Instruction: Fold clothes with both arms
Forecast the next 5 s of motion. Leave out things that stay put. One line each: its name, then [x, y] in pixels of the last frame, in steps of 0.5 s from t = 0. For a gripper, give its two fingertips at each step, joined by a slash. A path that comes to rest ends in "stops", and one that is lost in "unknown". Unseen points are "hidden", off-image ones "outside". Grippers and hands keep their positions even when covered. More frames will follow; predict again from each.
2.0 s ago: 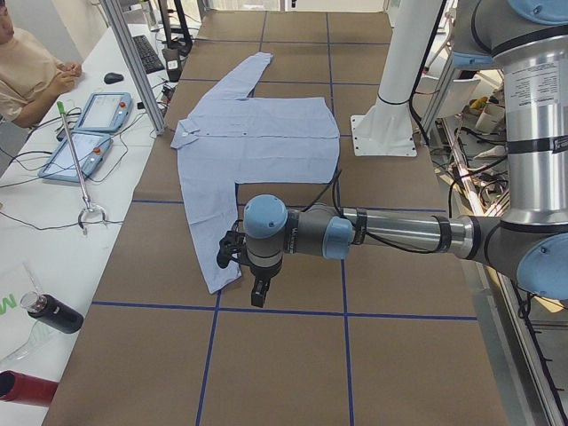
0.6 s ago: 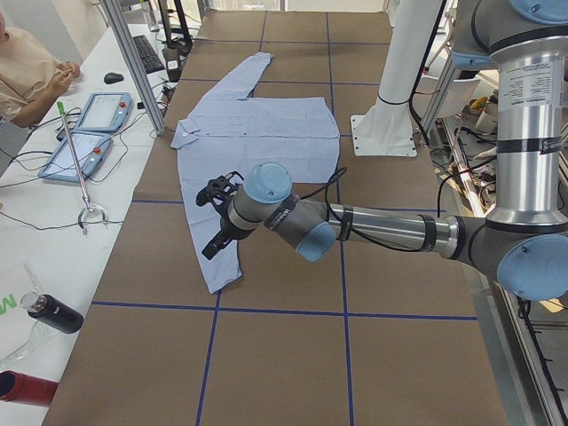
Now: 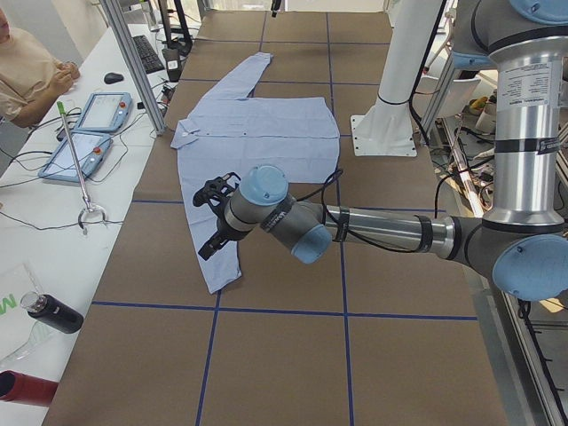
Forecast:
robot's right gripper: [273, 18]/[272, 12] [269, 40]/[269, 34] [269, 57]/[270, 51] [270, 59]/[271, 53] [270, 58]/[270, 56] [269, 57]/[269, 57] [256, 59]/[256, 59] [236, 84]/[236, 84] [225, 97]/[225, 97] [224, 113]/[224, 113] [232, 131]/[233, 130]

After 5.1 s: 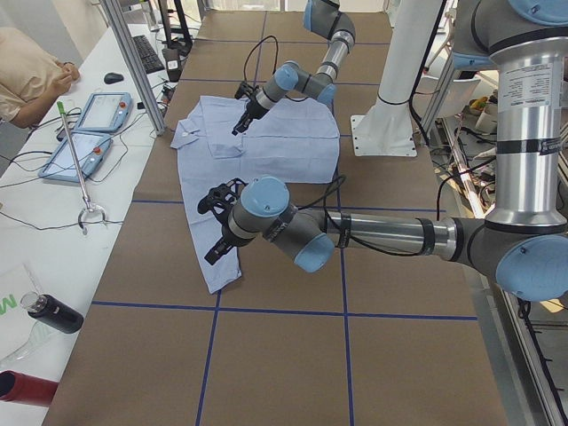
robot's left gripper: [213, 258]/[237, 236] [213, 257]/[236, 236] [212, 259]/[236, 239] [221, 269]/[240, 247] [226, 276]/[239, 252] [234, 282]/[242, 259] [233, 283]/[239, 264] [229, 282]/[234, 266] [231, 280]/[235, 267] [233, 265]/[233, 264] [232, 231]/[232, 231]
robot's right gripper: [233, 134]/[234, 131] [231, 134]/[237, 122] [227, 111]/[233, 100] [242, 65]/[242, 56] [259, 29]/[256, 21] [265, 19]/[261, 12] stops

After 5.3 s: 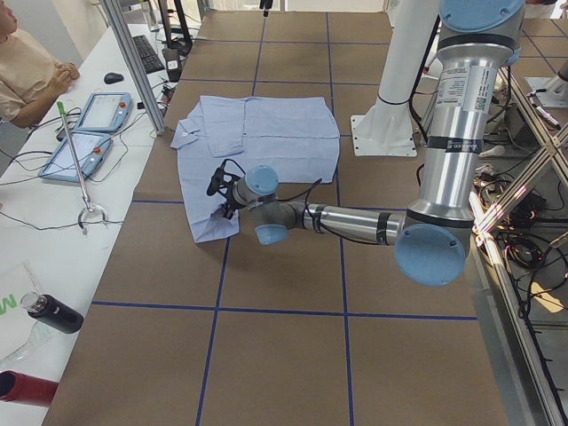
light blue long-sleeved shirt: [248, 153] [251, 148] [254, 144] stops
robot's left gripper: [226, 206]/[226, 206] [218, 147]/[218, 147] [229, 111]/[229, 111] [232, 103]/[232, 103] [244, 107]/[244, 106] [253, 105]/[253, 104] [256, 104]/[260, 92] [258, 114]/[265, 101] [267, 129]/[276, 114] [281, 152]/[289, 135] [300, 171]/[304, 152]
robot's right gripper: [265, 18]/[261, 11] [265, 18]/[261, 11] [265, 18]/[261, 11] [265, 18]/[261, 11] [265, 18]/[262, 11] [265, 18]/[262, 11] [265, 18]/[261, 11] [263, 24]/[261, 18] [274, 48]/[275, 43] [296, 64]/[298, 59] [306, 71]/[307, 64]

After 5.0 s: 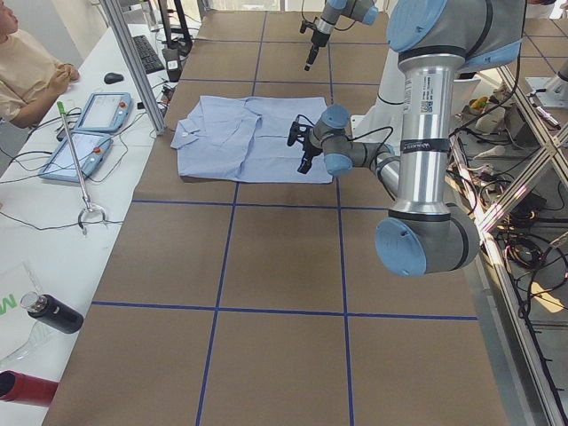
robot's left gripper: [299, 170]/[304, 151] [315, 181]/[316, 162] [320, 182]/[320, 170] [323, 180]/[323, 171] [324, 181]/[324, 173] [325, 182]/[325, 174] [326, 183]/[326, 174] [327, 185]/[327, 176] stops

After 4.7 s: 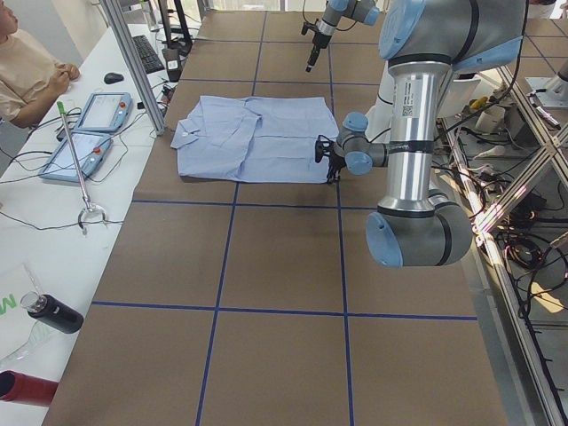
robot's left gripper: [328, 183]/[328, 178] [328, 181]/[328, 180] [328, 177]/[328, 177] [327, 175]/[327, 175] [328, 174]/[328, 173] [328, 173]/[328, 173] [329, 172]/[329, 171] [329, 171]/[329, 170] [329, 170]/[329, 170] [328, 170]/[329, 170] [329, 163]/[329, 163]
robot's right gripper: [307, 72]/[309, 65] [307, 72]/[309, 65] [309, 75]/[311, 68] [314, 84]/[317, 78] [316, 96]/[319, 93] [317, 99]/[319, 95] [317, 99]/[319, 96] [318, 99]/[319, 97] [319, 100]/[320, 98] [321, 101]/[322, 99] [322, 95]/[322, 95]

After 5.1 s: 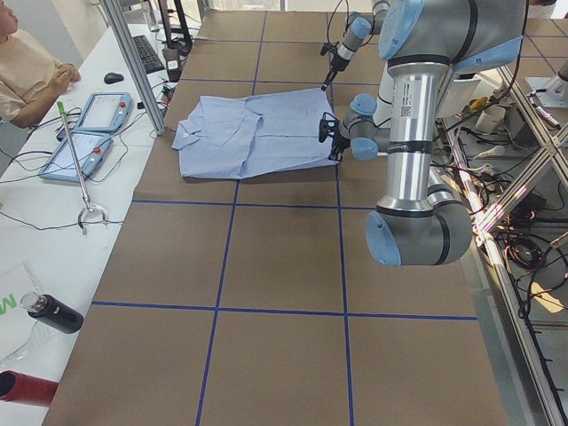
light blue long-sleeved shirt: [256, 135] [265, 136] [274, 136] [273, 138] [268, 140] [265, 141] stops
robot's left gripper: [330, 158]/[330, 158] [351, 117]/[351, 116] [332, 113]/[332, 113] [283, 132]/[283, 131] [261, 144]/[261, 144] [249, 156]/[250, 155] [243, 159]/[243, 159] [235, 167]/[235, 167] [228, 169]/[231, 164] [239, 167]/[249, 152] [272, 183]/[279, 165]
robot's right gripper: [323, 90]/[323, 90] [333, 60]/[334, 60] [322, 50]/[322, 50] [290, 64]/[290, 64] [263, 73]/[263, 72] [253, 77]/[253, 77] [246, 77]/[246, 77] [244, 84]/[244, 84] [244, 90]/[246, 85] [243, 86]/[248, 78] [243, 85]/[248, 77]

